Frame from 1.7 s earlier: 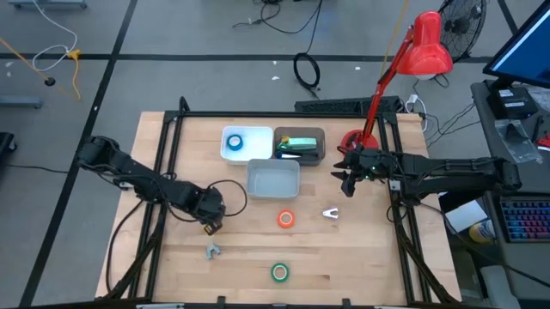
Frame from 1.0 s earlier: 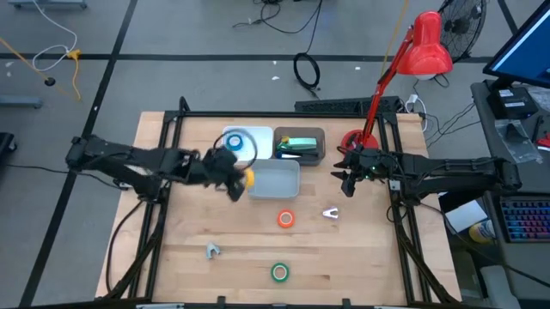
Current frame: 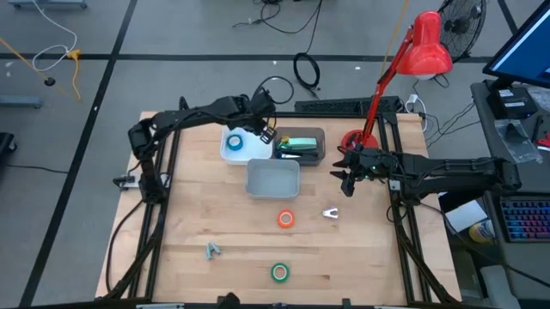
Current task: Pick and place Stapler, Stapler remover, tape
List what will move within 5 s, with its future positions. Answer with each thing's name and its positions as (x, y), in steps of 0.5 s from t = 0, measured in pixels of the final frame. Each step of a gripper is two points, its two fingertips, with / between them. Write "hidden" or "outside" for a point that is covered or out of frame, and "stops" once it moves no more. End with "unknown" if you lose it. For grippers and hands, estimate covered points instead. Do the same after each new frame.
yellow tape roll: (266, 131) (261, 135) (257, 137) (254, 139) stops
robot's left gripper: (260, 124)/(261, 125) (254, 132)/(256, 133) (252, 132)/(253, 133) (249, 135)/(250, 137) (249, 134)/(250, 136) (249, 135)/(250, 137) (248, 136)/(249, 138) (246, 133)/(250, 138) (247, 129)/(254, 135) (259, 153)/(264, 160) (273, 186)/(273, 197)

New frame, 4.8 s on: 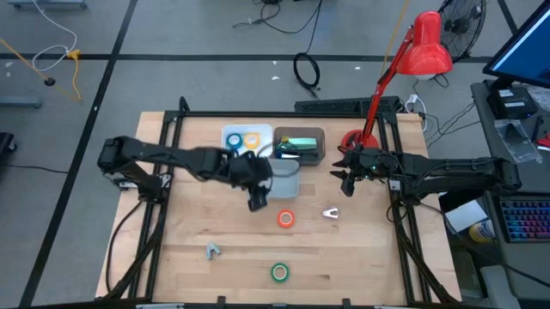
robot's left gripper: (268, 178)/(271, 188) (282, 202)/(280, 213) (291, 220)/(288, 230) (289, 220)/(287, 231) (288, 223)/(286, 233) (285, 235)/(285, 239) (280, 243)/(280, 246) (257, 245)/(257, 248) (225, 210)/(227, 213) (230, 152)/(232, 154) (247, 117)/(248, 119)

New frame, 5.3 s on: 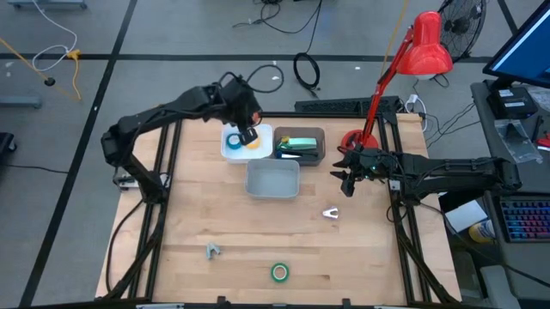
orange tape roll: (253, 117) (254, 127) (256, 132) (254, 136) (247, 142) (246, 147) (246, 148) (248, 151) (248, 153) hidden hidden
robot's left gripper: (254, 120)/(255, 122) (259, 133)/(259, 134) (261, 137)/(262, 139) (259, 141)/(260, 142) (249, 149)/(250, 150) (248, 153)/(249, 155) (248, 153)/(249, 154) (250, 155)/(251, 157) (249, 154)/(252, 158) (249, 147)/(254, 154) (258, 163)/(261, 170)

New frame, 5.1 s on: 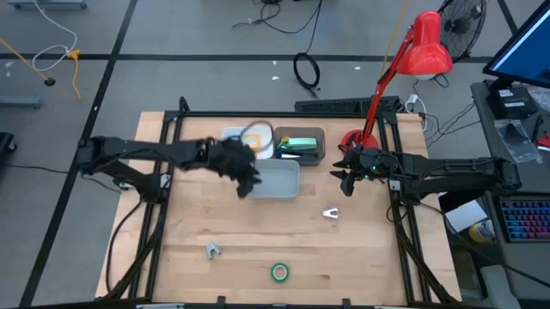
green tape roll: (279, 272) (279, 272) (279, 272) (279, 272) (279, 272) (279, 272) (279, 272) (278, 271) (274, 263) (267, 247) (262, 190)
robot's left gripper: (260, 173)/(262, 180) (270, 221)/(270, 228) (267, 258)/(268, 263) (279, 260)/(279, 266) (280, 261)/(281, 267) (278, 259)/(282, 269) (275, 260)/(281, 273) (271, 260)/(276, 268) (272, 262)/(274, 264) (266, 240)/(267, 243) (254, 173)/(255, 175)

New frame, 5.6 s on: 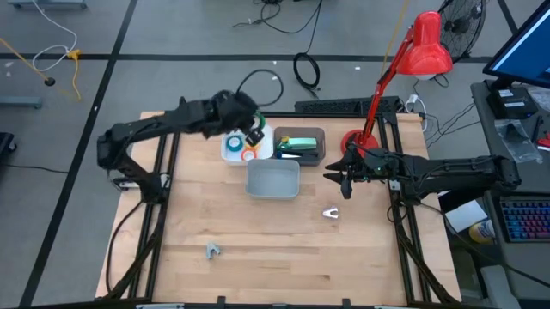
green tape roll: (256, 121) (260, 120) (262, 136) stops
robot's left gripper: (252, 114)/(254, 116) (255, 114)/(256, 115) (258, 136)/(259, 137) (259, 136)/(260, 137) (259, 136)/(260, 138) (258, 132)/(262, 137) (255, 132)/(261, 139) (228, 173)/(233, 182) (206, 212)/(210, 221) (198, 247)/(207, 251) (200, 252)/(209, 252)

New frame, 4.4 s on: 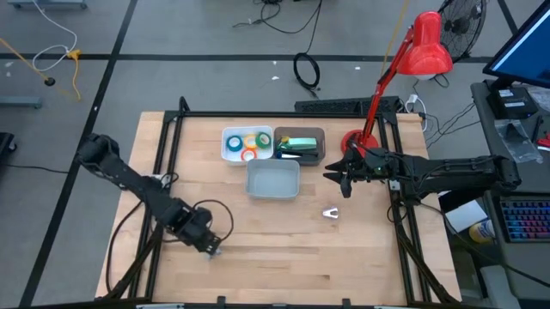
light blue staple remover: (212, 251) (212, 251) hidden hidden (212, 251) (212, 251) (212, 250) (220, 238) (241, 205) (256, 177) hidden
robot's left gripper: (196, 243)/(205, 248) (200, 252)/(209, 252) (204, 255)/(213, 254) (201, 256)/(211, 254) (204, 256)/(209, 255) (205, 254)/(206, 254) (208, 250)/(208, 250) (212, 245)/(212, 245) (238, 207)/(238, 207) (258, 166)/(258, 166) (268, 172)/(268, 172)

